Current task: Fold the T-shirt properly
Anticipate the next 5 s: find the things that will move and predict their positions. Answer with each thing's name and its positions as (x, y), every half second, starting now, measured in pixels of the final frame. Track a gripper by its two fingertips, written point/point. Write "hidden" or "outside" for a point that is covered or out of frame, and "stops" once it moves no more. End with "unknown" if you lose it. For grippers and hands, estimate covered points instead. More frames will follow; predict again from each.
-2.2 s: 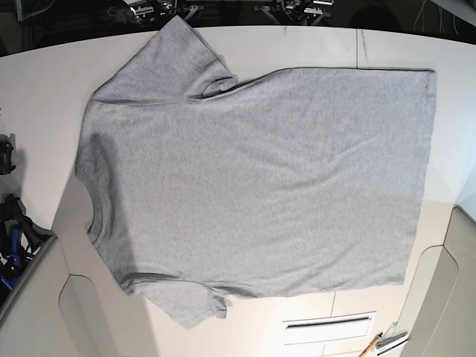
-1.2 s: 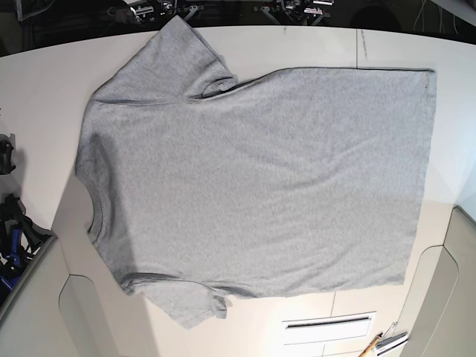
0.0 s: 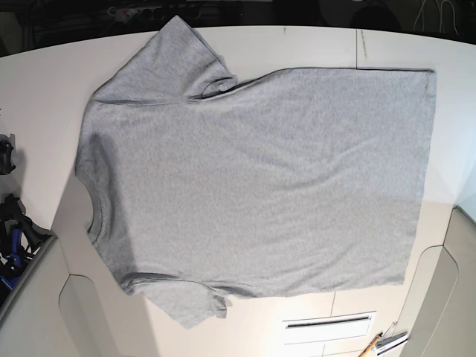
robot's left gripper: outside outside (360, 31)/(359, 31) (359, 49)/(358, 48) (359, 47)/(358, 47) (359, 47)/(358, 47) (359, 47)/(358, 47) (364, 55)/(351, 45) (413, 104)/(400, 100) (446, 87)/(435, 91) (416, 90)/(406, 93)
robot's right gripper: outside (106, 3)/(106, 3) (60, 81)/(60, 81) (76, 78)/(76, 78) (80, 90)/(75, 74) (77, 107)/(70, 91) (96, 119)/(88, 104) (100, 113)/(99, 112) stops

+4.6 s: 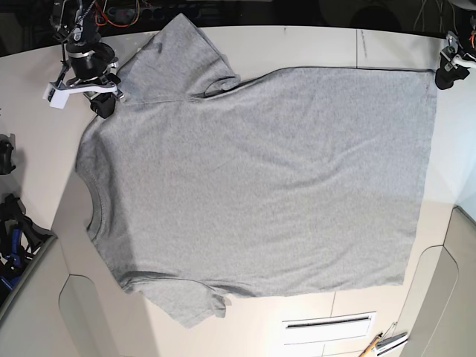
grey T-shirt: (249, 177) (249, 177) (252, 167) (255, 153) (258, 135) (257, 139) (257, 147) (256, 152) stops
robot's left gripper: (442, 87)/(431, 91) (415, 90)/(404, 93) (416, 90)/(415, 90) (438, 69)/(437, 69) (452, 40)/(452, 41) (445, 85)/(444, 85) (445, 113)/(444, 113) (446, 113)/(445, 113) (451, 113)/(442, 113) stops
robot's right gripper: (102, 114)/(101, 113) (102, 114)/(101, 113) (105, 110)/(104, 109) (88, 83)/(87, 82) (89, 41)/(87, 41) (90, 89)/(89, 88) (99, 121)/(97, 120) (93, 139)/(91, 139) (98, 141)/(83, 138) (93, 136)/(76, 134) (100, 84)/(83, 82)

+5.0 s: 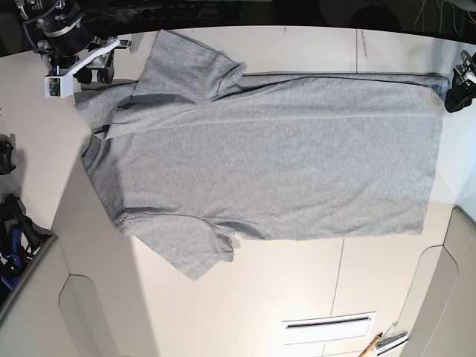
grey T-shirt: (255, 154) (255, 154) (255, 154) (256, 158) (256, 160) (256, 161) (256, 161) (256, 161) (256, 161) (254, 146) (251, 125)
robot's left gripper: (451, 112)/(441, 112) (451, 112)/(442, 113) (451, 112)/(442, 113) (451, 112)/(442, 113) (451, 112)/(442, 113) (452, 113)/(442, 113) (463, 121)/(458, 120) (426, 105)/(426, 104) (416, 97)/(416, 97) (424, 71)/(423, 71) (422, 64)/(421, 64)
robot's right gripper: (100, 84)/(83, 82) (140, 53)/(127, 50) (171, 49)/(162, 48) (173, 80)/(172, 80) (204, 167)/(203, 168) (205, 184)/(190, 189) (134, 203)/(134, 203) (107, 136)/(107, 136) (112, 114)/(112, 114) (112, 80)/(112, 80) (99, 73)/(98, 73)

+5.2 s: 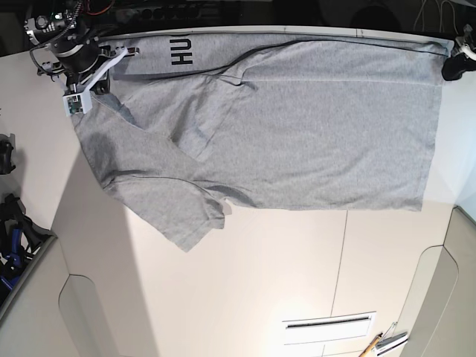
grey T-shirt: (251, 125) (251, 125) (251, 125) (251, 125) (251, 125) (251, 125) (251, 125) (251, 125) (252, 127) (253, 122) (255, 101)
robot's left gripper: (439, 79)/(438, 79) (458, 100)/(451, 98) (459, 100)/(451, 98) (459, 100)/(451, 98) (455, 145)/(442, 142) (443, 201)/(430, 205) (431, 201)/(423, 210) (416, 206)/(406, 212) (414, 211)/(413, 212) (430, 209)/(429, 209) (446, 153)/(446, 153)
robot's right gripper: (98, 93)/(98, 93) (86, 158)/(65, 160) (76, 185)/(56, 187) (115, 187)/(101, 186) (109, 182)/(108, 182) (109, 182)/(108, 182) (109, 182)/(108, 182) (109, 182)/(108, 182) (109, 190)/(108, 190) (110, 178)/(108, 178) (92, 140)/(91, 140)

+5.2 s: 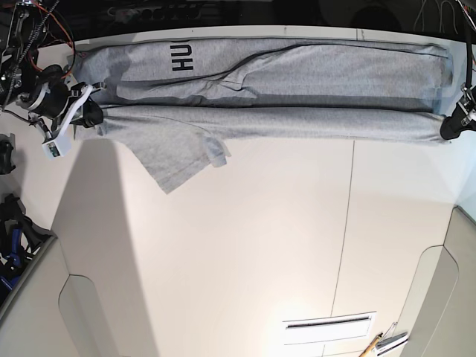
robot's left gripper: (444, 141)/(443, 141) (443, 133)/(437, 136) (445, 142)/(439, 145) (446, 144)/(440, 147) (446, 144)/(440, 147) (447, 146)/(441, 148) (447, 146)/(441, 148) (448, 146)/(441, 149) (448, 146)/(441, 149) (461, 146)/(454, 150) (458, 106)/(450, 111)
robot's right gripper: (93, 125)/(91, 125) (97, 119)/(84, 124) (94, 156)/(80, 161) (108, 186)/(96, 189) (165, 178)/(153, 181) (163, 177)/(162, 178) (179, 152)/(178, 153) (195, 91)/(195, 91) (196, 81)/(194, 82) (205, 93)/(188, 105) (199, 113)/(179, 127)

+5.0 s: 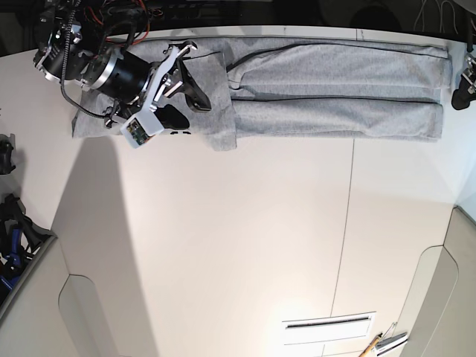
grey T-shirt: (259, 88) (259, 88) (259, 88) (259, 88) (248, 89) (222, 89) (207, 88) (202, 87) stops
robot's left gripper: (458, 106)/(450, 111) (441, 103)/(434, 108) (428, 108)/(423, 111) (430, 116)/(429, 116) (410, 129)/(409, 129) (315, 126)/(314, 125) (230, 107)/(229, 106) (226, 116)/(218, 107) (206, 100)/(198, 88) stops
robot's right gripper: (199, 113)/(179, 127) (198, 113)/(179, 127) (198, 113)/(179, 127) (185, 120)/(165, 132) (111, 135)/(90, 140) (72, 126)/(53, 126) (79, 118)/(62, 118) (81, 120)/(64, 120) (80, 122)/(63, 121) (79, 111)/(54, 107) (99, 103)/(79, 98)

